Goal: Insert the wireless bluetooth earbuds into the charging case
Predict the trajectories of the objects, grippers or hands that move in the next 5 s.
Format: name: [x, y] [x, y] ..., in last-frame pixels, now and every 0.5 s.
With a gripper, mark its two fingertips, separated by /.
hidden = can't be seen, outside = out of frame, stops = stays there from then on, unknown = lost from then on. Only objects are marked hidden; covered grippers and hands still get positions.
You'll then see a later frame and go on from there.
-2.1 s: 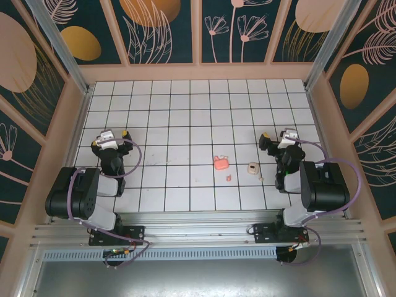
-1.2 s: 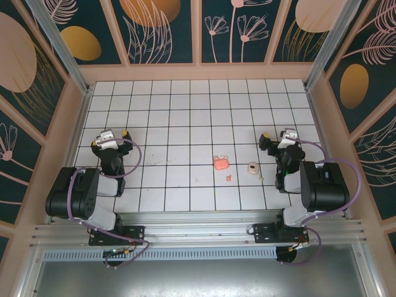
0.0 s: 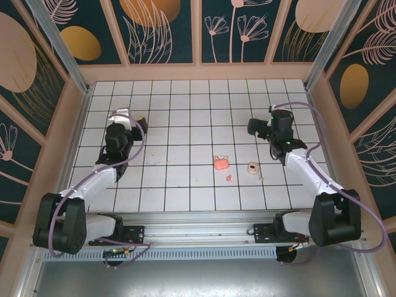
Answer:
pink charging case: [222, 164] [222, 164] [222, 164] [222, 164] [222, 164] [222, 154] [213, 133] [196, 124] [188, 125] [184, 127] [184, 129]
robot's left gripper: [125, 119]/[140, 118] [144, 134]/[157, 133] [144, 140]/[157, 139] [144, 141]/[156, 139] [144, 141]/[157, 140] [147, 139]/[158, 139] [168, 128]/[177, 132] [180, 134]/[186, 142] [179, 127]/[186, 136] [181, 128]/[188, 136] [184, 131]/[187, 134]
robot's right gripper: [254, 123]/[276, 126] [234, 147]/[252, 149] [219, 164]/[237, 164] [214, 166]/[231, 164] [216, 167]/[230, 165] [218, 164]/[229, 162] [210, 129]/[221, 127] [191, 125]/[197, 127] [184, 128]/[189, 131] [181, 130]/[186, 133] [181, 129]/[187, 132]

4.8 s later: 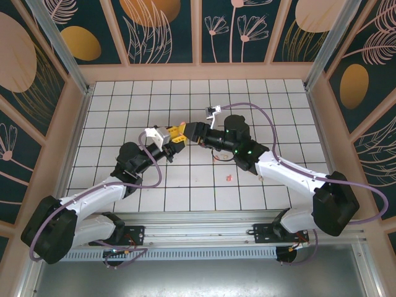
pink charging case: [183, 127] [187, 132] [192, 136] [197, 140] [198, 140] [199, 141] [201, 144] [200, 152] stops
robot's left gripper: [183, 130]/[187, 134] [186, 133]/[189, 136] [192, 139]/[193, 142] [195, 142]/[195, 146] [196, 141]/[197, 145] [197, 142]/[197, 147] [192, 138]/[196, 150] [192, 146]/[195, 158] [195, 149]/[197, 159] [196, 152]/[197, 159] [196, 153]/[197, 157]
robot's right gripper: [181, 129]/[186, 132] [193, 124]/[202, 123] [208, 137]/[212, 125] [208, 149]/[207, 135] [204, 148]/[202, 138] [203, 146]/[202, 142] [209, 146]/[210, 142] [208, 155]/[208, 151] [206, 156]/[205, 152] [204, 155]/[204, 151] [203, 158]/[202, 148]

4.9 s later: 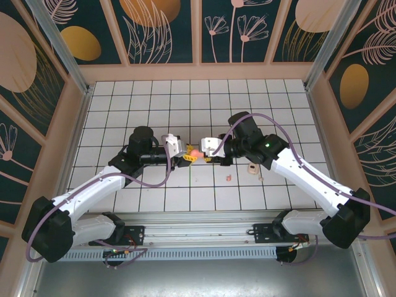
robot's right gripper: [204, 157]/[204, 150] [203, 158]/[203, 144] [204, 148]/[207, 134] [209, 139]/[214, 127] [212, 136]/[217, 124] [212, 143]/[215, 130] [203, 156]/[205, 141] [202, 152]/[204, 138] [203, 142]/[208, 128] [204, 139]/[210, 126] [210, 136]/[216, 124]

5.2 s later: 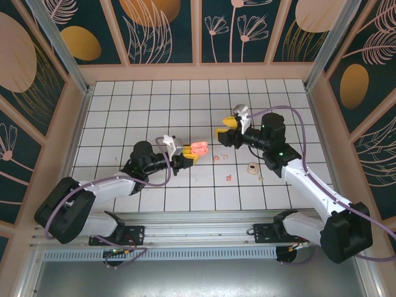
pink charging case: [199, 148] [195, 148] [191, 148] [190, 150] [189, 150] [188, 150] [188, 150] [190, 149] [194, 148] [197, 147] [197, 145]
pink earbud: [217, 158] [217, 158] [217, 158] [217, 158] [217, 158] [217, 159] [217, 159] hidden hidden hidden [204, 141]
robot's left gripper: [198, 152]/[199, 155] [194, 153]/[195, 156] [189, 153]/[191, 155] [188, 154]/[190, 157] [187, 154]/[189, 157] [187, 154]/[189, 156] [187, 154]/[189, 156] [187, 155]/[189, 158] [192, 153]/[194, 155] [196, 151]/[198, 154] [195, 148]/[197, 152]
robot's right gripper: [215, 130]/[223, 122] [231, 146]/[240, 148] [221, 160]/[230, 163] [215, 159]/[224, 161] [212, 156]/[220, 158] [212, 156]/[220, 158] [213, 156]/[220, 158] [216, 157]/[221, 158] [217, 139]/[221, 140] [206, 138]/[210, 138] [205, 140]/[209, 139]

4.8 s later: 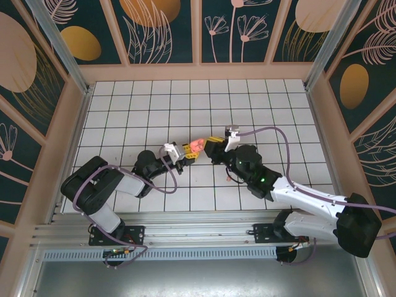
pink charging case: [197, 145] [196, 145] [195, 144] [196, 141] [195, 140] [195, 139] [195, 137] [196, 135] stops
pink earbud: [205, 141] [203, 141] [198, 142] [194, 141] [193, 139] [192, 138] stops
robot's left gripper: [197, 149]/[198, 152] [195, 147]/[197, 151] [194, 146]/[196, 149] [195, 144]/[197, 147] [195, 142]/[197, 145] [195, 142]/[197, 145] [195, 140]/[197, 143] stops
robot's right gripper: [206, 140]/[210, 139] [204, 140]/[208, 139] [198, 141]/[202, 140] [194, 141]/[198, 140] [193, 141]/[197, 140] [192, 135]/[196, 134] stops

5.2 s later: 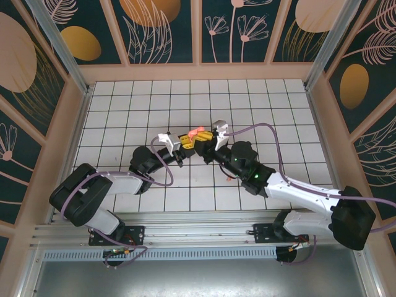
pink charging case: [197, 134] [198, 136] [198, 136] [196, 136] [193, 138] [190, 141] stops
pink earbud: [194, 137] hidden hidden [194, 140] [191, 142] [188, 144] stops
pink earbud: [229, 178] [229, 178] [229, 178] [229, 178] [229, 178] [229, 178] [230, 178] [232, 179] [233, 179] [234, 180] [236, 183]
robot's left gripper: [197, 139]/[199, 142] [198, 140]/[199, 144] [197, 140]/[199, 143] [196, 140]/[198, 143] [190, 143]/[192, 146] [188, 145]/[190, 148] stops
robot's right gripper: [195, 137]/[199, 134] [194, 140]/[200, 136] [195, 140]/[202, 135] [202, 137]/[207, 134] [214, 148]/[220, 148] [222, 168]/[229, 168] [219, 174]/[226, 174] [224, 175]/[233, 175] [223, 171]/[232, 170] [227, 177]/[236, 176] [225, 184]/[234, 184]

